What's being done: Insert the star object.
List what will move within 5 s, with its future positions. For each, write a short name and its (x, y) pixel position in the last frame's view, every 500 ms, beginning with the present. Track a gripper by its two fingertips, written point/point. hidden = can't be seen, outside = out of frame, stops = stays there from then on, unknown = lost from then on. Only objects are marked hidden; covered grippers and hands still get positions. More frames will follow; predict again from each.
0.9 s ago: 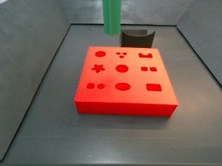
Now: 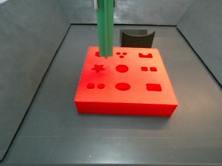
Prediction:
green star peg: (105, 26) (102, 29) (98, 33) (101, 41) (99, 34) (99, 35) (98, 36) (98, 38) (98, 39) (97, 40) (97, 41)
gripper: (112, 6)/(96, 8) (108, 13)/(92, 15) (104, 17)/(88, 20) (107, 26)/(93, 29) (105, 20)/(90, 23) (105, 22)/(89, 24) (104, 22)/(88, 25) (103, 27)/(88, 30) stops

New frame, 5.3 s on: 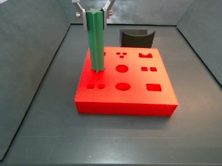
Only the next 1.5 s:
green star peg: (96, 41) (95, 47) (92, 54) (90, 60)
red block with shaped holes: (125, 81) (123, 82) (120, 84) (116, 86)
gripper: (103, 28)/(87, 30) (102, 36)/(86, 36) (101, 44)/(86, 45) (97, 50)/(82, 50)

